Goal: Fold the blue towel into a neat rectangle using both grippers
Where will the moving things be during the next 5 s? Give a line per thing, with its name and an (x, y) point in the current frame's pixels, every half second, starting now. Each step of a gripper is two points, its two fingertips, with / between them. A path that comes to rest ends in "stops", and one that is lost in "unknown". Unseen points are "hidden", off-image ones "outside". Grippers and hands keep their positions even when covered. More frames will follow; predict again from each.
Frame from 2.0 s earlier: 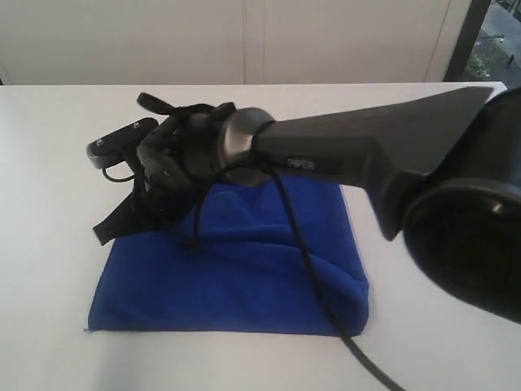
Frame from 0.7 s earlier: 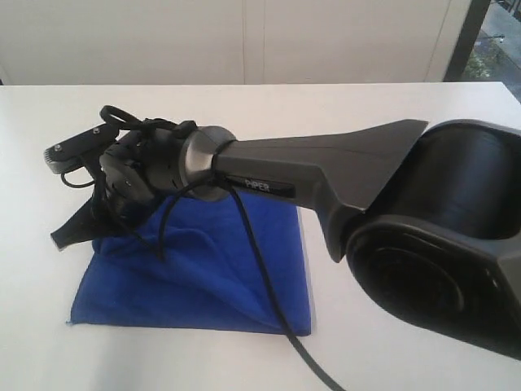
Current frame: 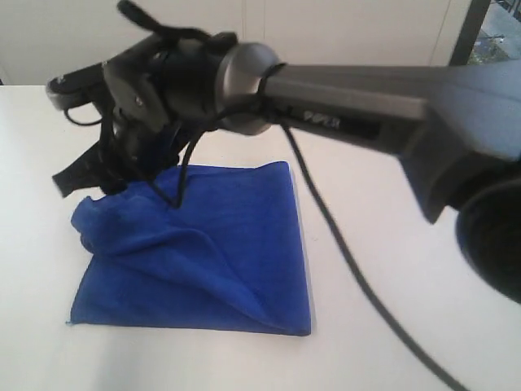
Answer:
blue towel: (196, 251) (196, 251) (250, 232) (283, 242) (295, 248) (295, 248) (294, 247) (278, 227) (275, 214) stops
right gripper: (96, 190)/(114, 191) (265, 169)/(277, 169) (348, 186)/(357, 188) (413, 240)/(422, 243) (423, 277)/(431, 278) (260, 233)/(271, 235) (193, 216)/(204, 218) (194, 176)/(205, 180) (230, 137)/(240, 137) (288, 183)/(296, 184) (315, 172)/(323, 176)

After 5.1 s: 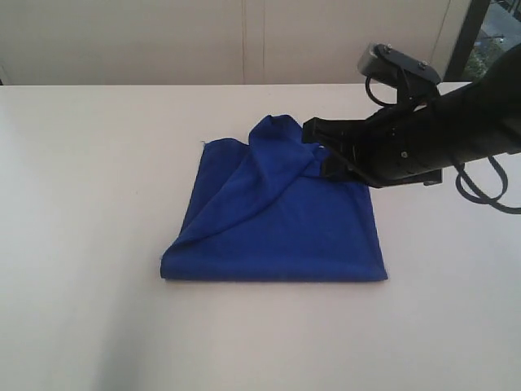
right gripper: (320, 169)/(329, 174) (316, 166)/(325, 171) (314, 165)/(323, 170) (314, 170)/(323, 175) (313, 171)/(322, 176) (313, 171)/(322, 176) (313, 171)/(322, 176) (313, 171)/(322, 176) (314, 170)/(323, 175) (326, 182)/(335, 187) (346, 203)/(355, 209)

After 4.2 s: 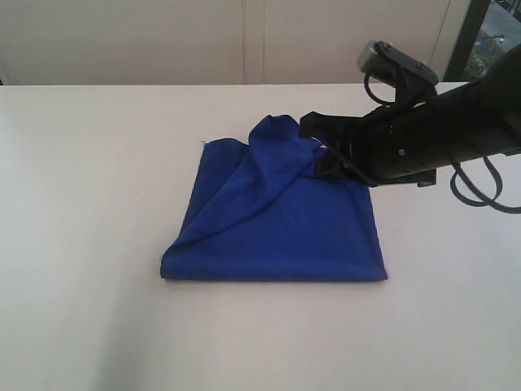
left gripper: outside outside outside (146, 192)/(157, 196) (204, 180)/(220, 185) (262, 168)/(282, 174) (298, 164)/(319, 170) (299, 152)/(322, 158) (305, 161)/(329, 166) (308, 166)/(331, 171) (298, 160)/(315, 165)
right gripper: (314, 169)/(323, 174) (334, 190)/(343, 196) (354, 211)/(363, 217) (372, 225)/(382, 231) (386, 207)/(395, 213) (400, 189)/(409, 195) (409, 178)/(417, 184) (409, 178)/(417, 184) (409, 177)/(417, 183) (409, 176)/(418, 182) (406, 175)/(414, 181)

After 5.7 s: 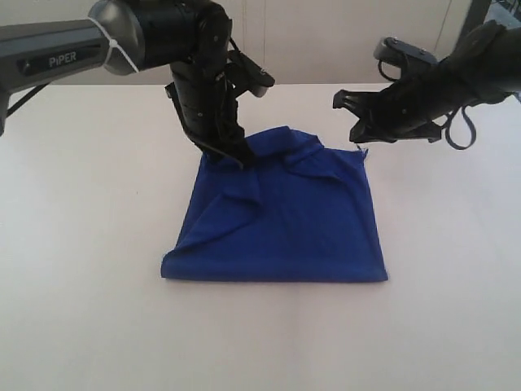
blue towel: (277, 213) (277, 211) (277, 211) (277, 211) (277, 209) (277, 206) (278, 206) (286, 222) (297, 261) (294, 292) (288, 297)
left gripper: (230, 160)/(243, 165) (233, 156)/(247, 161) (236, 151)/(253, 155) (237, 150)/(255, 154) (234, 140)/(252, 144) (228, 124)/(247, 128) (213, 135)/(232, 140) (192, 192)/(212, 193) (173, 283)/(193, 274) (153, 352)/(164, 346) (142, 340)/(152, 336)
right gripper: (350, 134)/(357, 140) (314, 137)/(324, 144) (313, 134)/(323, 142) (307, 132)/(317, 141) (311, 124)/(321, 133) (321, 112)/(332, 119) (349, 107)/(360, 115) (404, 125)/(414, 137) (464, 186)/(470, 210) (485, 269)/(491, 297) (470, 292)/(477, 314)

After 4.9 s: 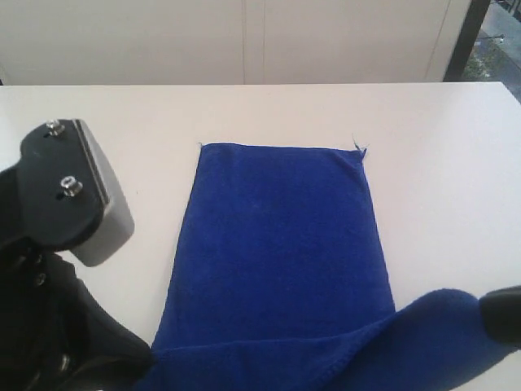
blue towel: (289, 299) (285, 289) (279, 275) (279, 262) (278, 250) (278, 239) (279, 235) (281, 231) stops
left gripper: (142, 365)/(151, 358) (142, 240)/(153, 247) (171, 202)/(183, 213) (185, 180)/(197, 188) (198, 162)/(210, 167) (209, 149)/(221, 152) (216, 145)/(228, 148) (223, 142)/(235, 143) (213, 143)/(229, 146) (174, 122)/(193, 125) (166, 178)/(194, 178)
right gripper: (480, 305)/(488, 329) (427, 240)/(433, 254) (395, 209)/(406, 221) (375, 183)/(388, 193) (361, 164)/(375, 173) (353, 152)/(366, 161) (353, 149)/(366, 158) (353, 147)/(366, 155) (352, 147)/(367, 155) (358, 139)/(368, 147) (369, 188)/(379, 197)

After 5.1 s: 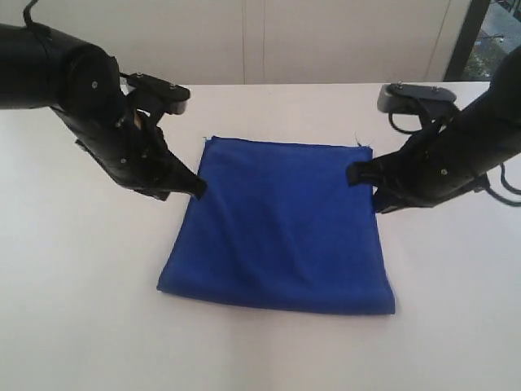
blue towel: (281, 231) (281, 231) (280, 232) (276, 234) (270, 239) (266, 241) stops
left gripper: (167, 194)/(196, 193) (170, 272)/(202, 275) (170, 290)/(202, 293) (165, 298)/(197, 299) (158, 304)/(190, 304) (156, 308)/(187, 308) (155, 308)/(187, 308) (147, 286)/(174, 296) (139, 279)/(140, 315) (151, 293)/(111, 357) (160, 316)/(125, 362)
right gripper: (371, 200)/(381, 210) (375, 270)/(386, 280) (376, 286)/(387, 295) (360, 294)/(372, 304) (359, 305)/(371, 314) (359, 305)/(371, 314) (361, 293)/(374, 301) (373, 275)/(388, 279) (387, 297)/(408, 312) (383, 321)/(416, 378) (375, 319)/(416, 375)

